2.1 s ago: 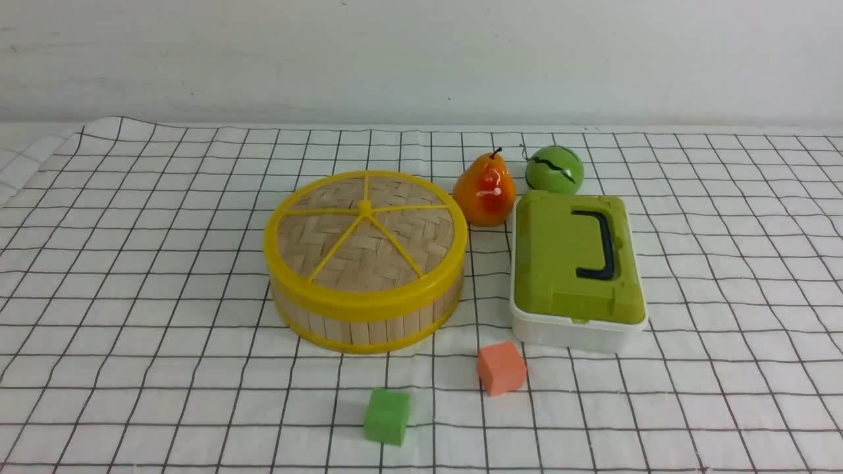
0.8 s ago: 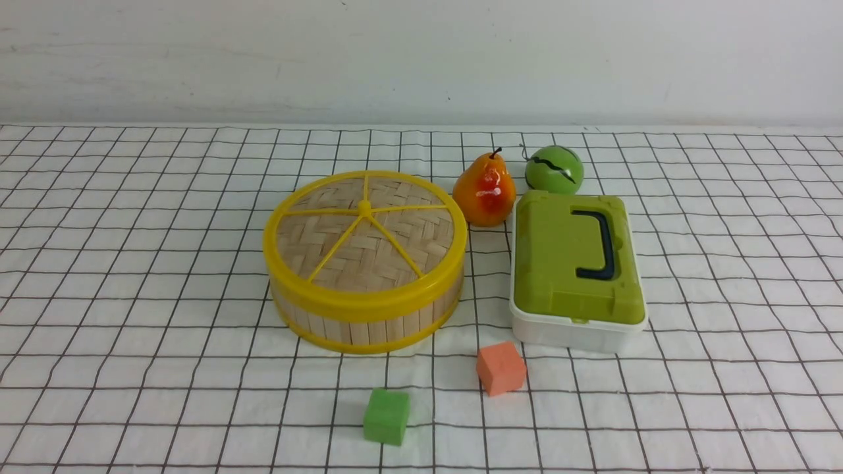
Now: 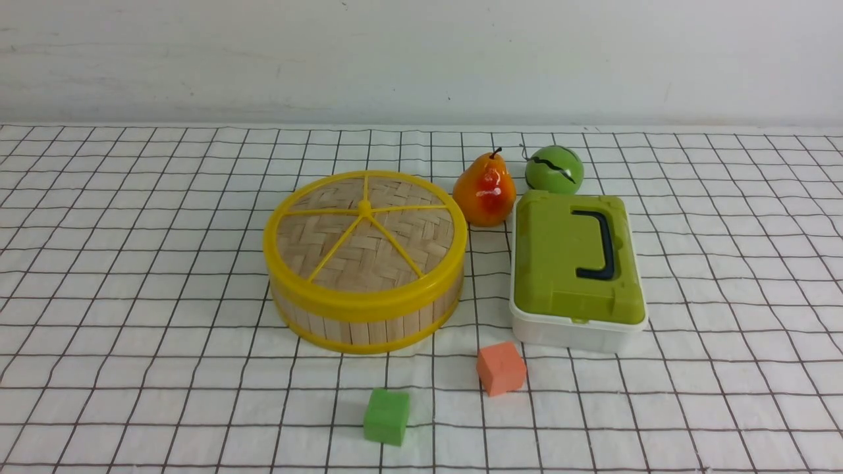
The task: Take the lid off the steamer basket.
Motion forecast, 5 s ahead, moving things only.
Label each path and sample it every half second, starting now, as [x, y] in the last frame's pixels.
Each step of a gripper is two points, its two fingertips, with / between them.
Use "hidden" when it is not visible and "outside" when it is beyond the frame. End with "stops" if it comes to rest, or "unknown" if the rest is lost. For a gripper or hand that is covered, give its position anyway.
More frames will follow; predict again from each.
yellow-rimmed woven steamer lid: [365, 238] [365, 238] [365, 238] [365, 238] [365, 238] [365, 238] [365, 238] [365, 238] [365, 238] [365, 238] [300, 157]
robot's left gripper: outside outside outside outside [143, 426]/[143, 426] [262, 223]/[262, 223] [308, 158]/[308, 158] [355, 184]/[383, 187] [358, 192]/[387, 195] [362, 208]/[374, 209] [353, 140]/[365, 142]

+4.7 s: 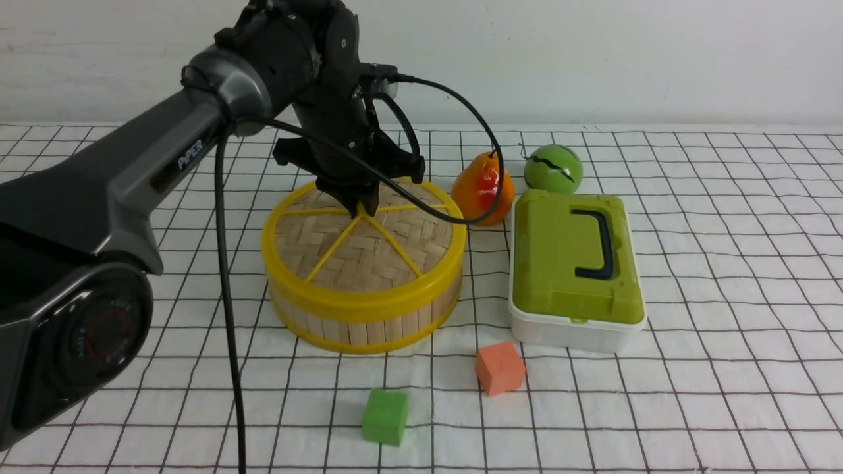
yellow-rimmed woven steamer lid: [365, 238] [267, 117] [87, 163] [152, 231] [182, 262] stops
robot's left gripper: [363, 208]/[373, 209] [310, 73]/[322, 75] [76, 122]/[90, 122] [164, 223]/[174, 223] [156, 204]/[190, 203] outside outside [1, 460]/[1, 460] outside stops

